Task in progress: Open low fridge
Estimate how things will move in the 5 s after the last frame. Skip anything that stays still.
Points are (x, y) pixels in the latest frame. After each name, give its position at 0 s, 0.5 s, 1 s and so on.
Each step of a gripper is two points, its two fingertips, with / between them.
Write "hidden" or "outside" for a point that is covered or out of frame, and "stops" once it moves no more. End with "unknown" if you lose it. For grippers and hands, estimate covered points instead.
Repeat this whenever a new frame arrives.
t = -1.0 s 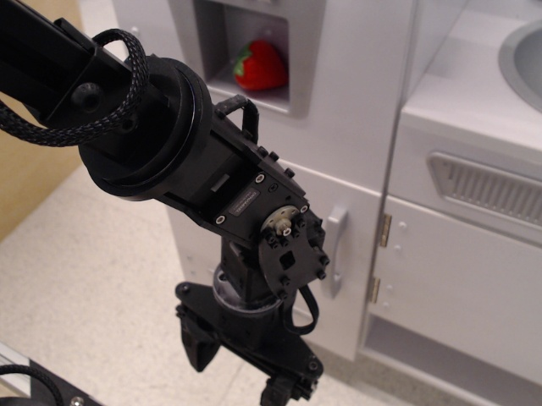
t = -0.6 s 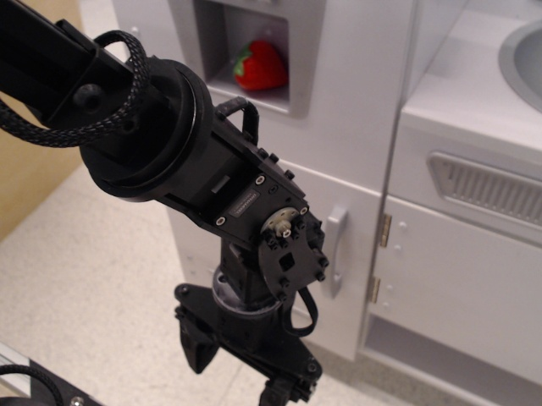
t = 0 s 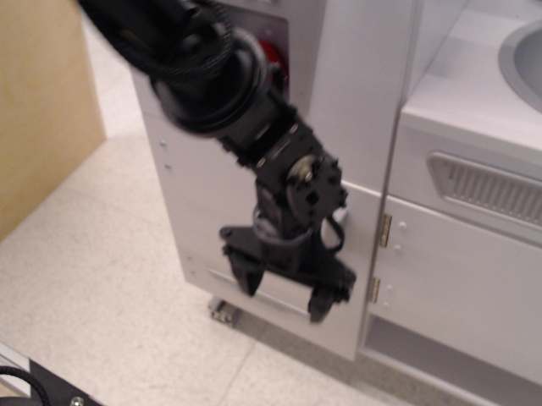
white lower fridge door: (265, 237) (265, 237) (265, 237) (263, 239) (256, 249) (235, 265) (235, 265) (235, 265) (235, 265) (194, 280) (147, 290)
black robot gripper: (251, 295)/(316, 321) (282, 259)/(345, 280) (295, 242)/(348, 260) (302, 254)/(334, 265) (289, 275)/(307, 282) (239, 280)/(273, 299) (245, 218)/(308, 245) (292, 232)/(354, 258) (292, 276)/(351, 303) (228, 298)/(280, 333) (158, 305)/(202, 345)

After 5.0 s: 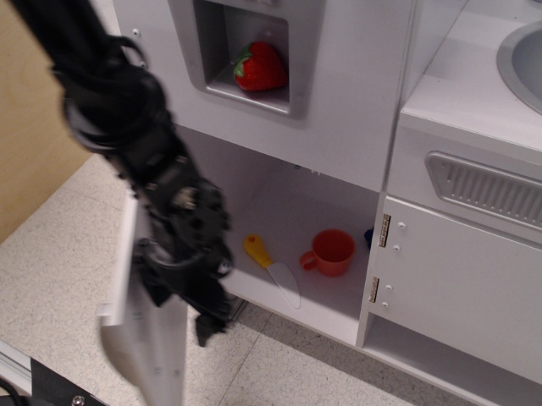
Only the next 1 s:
white lower fridge door: (147, 290) (115, 279) (100, 276)
black robot gripper: (158, 305)/(202, 345) (108, 292)/(150, 332) (81, 284)/(122, 325)

